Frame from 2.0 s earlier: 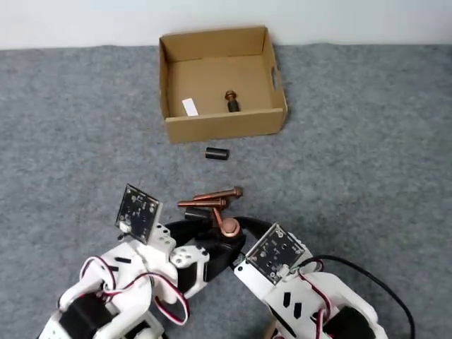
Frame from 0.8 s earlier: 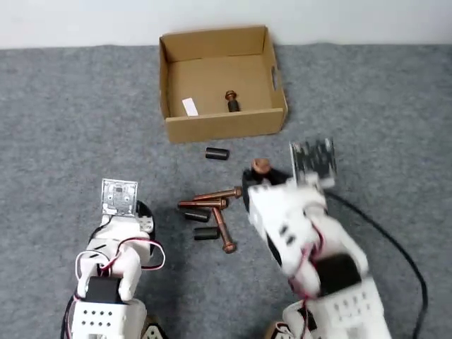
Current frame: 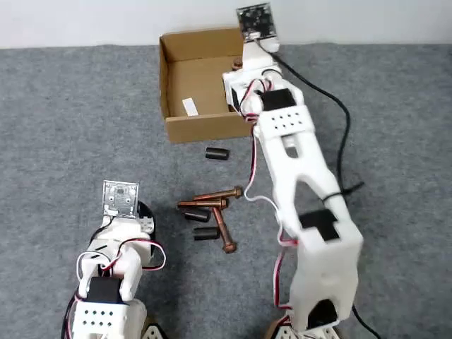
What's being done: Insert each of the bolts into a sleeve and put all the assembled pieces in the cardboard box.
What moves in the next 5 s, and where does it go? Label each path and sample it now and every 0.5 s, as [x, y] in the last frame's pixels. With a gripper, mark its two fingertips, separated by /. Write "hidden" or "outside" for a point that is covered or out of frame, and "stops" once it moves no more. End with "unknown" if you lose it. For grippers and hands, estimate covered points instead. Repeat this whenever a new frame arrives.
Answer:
copper bolt: [238, 73] [230, 92] hidden hidden hidden hidden hidden [266, 104] stops
left gripper: [136, 203]/[142, 205] [131, 203]/[138, 205] [131, 203]/[138, 205] [119, 203]/[126, 205] [119, 203]/[126, 205] [115, 203]/[121, 205] [109, 203]/[116, 204] stops
right gripper: [230, 83]/[246, 79] [226, 105]/[240, 100] [232, 107]/[253, 103] [233, 107]/[253, 102] [215, 118]/[235, 111] [205, 154]/[222, 143] [197, 196]/[209, 181] [193, 222]/[202, 204] [194, 223]/[202, 207] [195, 224]/[201, 209] [231, 223]/[240, 214]

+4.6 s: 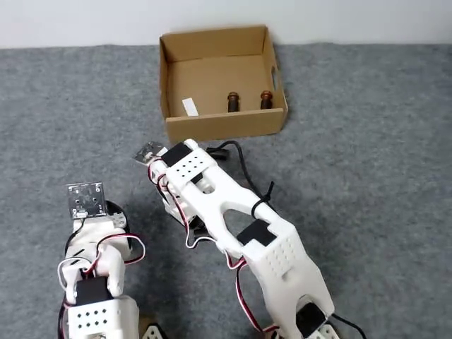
black sleeve: hidden hidden hidden [333, 227] [340, 227] [345, 227] stops
left gripper: [105, 203]/[112, 204] [108, 202]/[114, 204] [110, 202]/[117, 203] [114, 201]/[120, 202] [121, 198]/[128, 199] [152, 188]/[161, 192] [183, 179]/[194, 187] [206, 172]/[215, 186] [218, 179]/[227, 194] [227, 184]/[234, 197] [225, 188]/[230, 201]
right gripper: [195, 224]/[201, 210] [239, 223]/[249, 215] [284, 223]/[297, 220] [317, 226]/[333, 227] [330, 228]/[347, 233] [335, 227]/[352, 233] stops

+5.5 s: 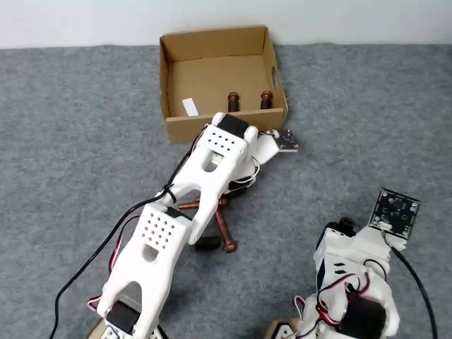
copper bolt: hidden hidden [196, 199] [198, 191] [195, 174] [204, 187] [212, 201] [221, 214] [226, 221] [231, 228] [245, 226]
black sleeve: [346, 226] [346, 226] [346, 226] [329, 218] [294, 218] [274, 222] [254, 226] [234, 230] [234, 232] [234, 234] [246, 231]
left gripper: [225, 191]/[228, 198] [226, 168]/[231, 175] [203, 181]/[210, 187] [194, 181]/[205, 186] [187, 170]/[202, 174] [194, 181]/[209, 186] [202, 191]/[217, 197] [209, 201]/[224, 208] [215, 212]/[231, 220] [222, 223]/[237, 231] [207, 219]/[220, 225]
right gripper: [335, 226]/[353, 232] [335, 226]/[353, 232] [335, 226]/[353, 232] [318, 219]/[337, 222] [283, 221]/[302, 220] [264, 226]/[282, 222] [246, 231]/[262, 224] [227, 237]/[242, 226] [227, 238]/[242, 227] [227, 239]/[242, 228] [239, 234]/[255, 225]

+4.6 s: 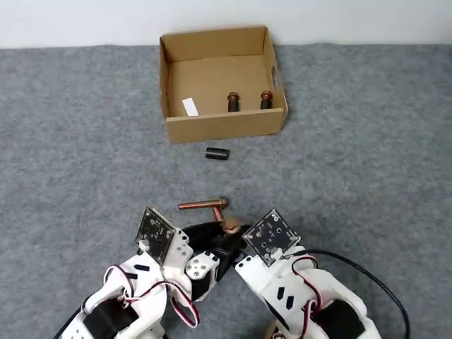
copper bolt: [232, 230] [248, 225] [264, 221] [280, 217] [292, 177] [269, 76] [249, 86] hidden hidden hidden hidden
black sleeve: [234, 234] [249, 230] [264, 226] [279, 222] [290, 182] hidden hidden hidden hidden hidden hidden
left gripper: [223, 225]/[239, 234] [202, 217]/[215, 223] [182, 209]/[192, 212] [161, 201]/[168, 201] [141, 217]/[147, 218] [132, 217]/[138, 217] [131, 214]/[137, 214] [128, 213]/[134, 213] [125, 211]/[131, 211] stops
right gripper: [227, 239]/[242, 228] [241, 232]/[258, 224] [255, 226]/[274, 220] [269, 220]/[290, 215] [278, 179]/[300, 178] [256, 78]/[277, 77] [242, 97]/[257, 95] [234, 120]/[247, 111] [227, 143]/[237, 128] [220, 165]/[227, 144] [217, 166]/[225, 147]

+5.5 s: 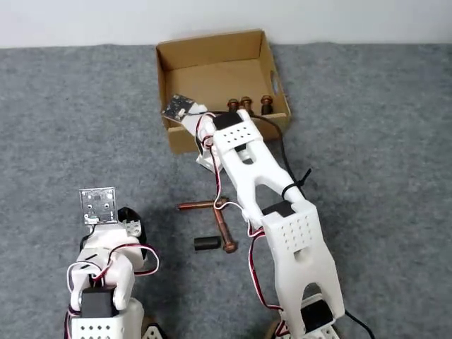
left gripper: [121, 210]/[129, 210] [121, 210]/[129, 210] [121, 210]/[129, 210] [123, 209]/[129, 209] [123, 209]/[129, 209] [123, 208]/[130, 208] [125, 195]/[132, 195] [142, 181]/[149, 185] [178, 187]/[185, 198] [195, 191]/[199, 207] [206, 193]/[209, 205]
right gripper: [216, 165]/[222, 148] [217, 163]/[222, 150] [226, 173]/[231, 161] [254, 185]/[263, 176] [315, 223]/[329, 223] [333, 239]/[349, 246] [341, 234]/[358, 242] [348, 232]/[365, 242] stops

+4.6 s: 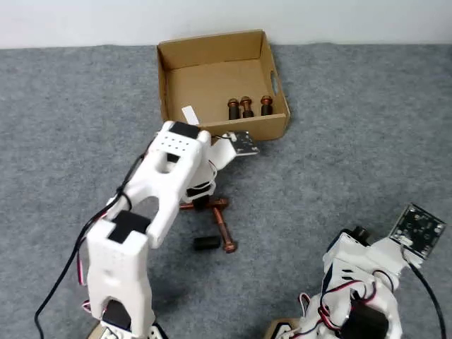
copper bolt: [203, 204] [204, 200] [205, 198] hidden hidden [214, 188] [225, 196] [230, 205] [228, 203] [228, 206] [228, 207]
black sleeve: [359, 234] [359, 234] [359, 234] [361, 233] [338, 228] [304, 225] [261, 229] [240, 236] [237, 233] [241, 230] [244, 227]
left gripper: [198, 192]/[201, 208] [208, 193]/[211, 204] [213, 187]/[217, 195] [213, 178]/[218, 185] [209, 178]/[219, 184] [207, 179]/[221, 184] [212, 182]/[229, 188] [216, 190]/[233, 195] [214, 189]/[231, 194] [213, 192]/[230, 197] [213, 195]/[230, 200]
right gripper: [348, 232]/[366, 242] [348, 232]/[366, 242] [348, 232]/[366, 242] [350, 231]/[368, 241] [327, 228]/[346, 234] [293, 227]/[313, 228] [252, 235]/[270, 230] [233, 242]/[249, 234] [229, 240]/[245, 230] [234, 237]/[249, 226] [237, 234]/[252, 222]

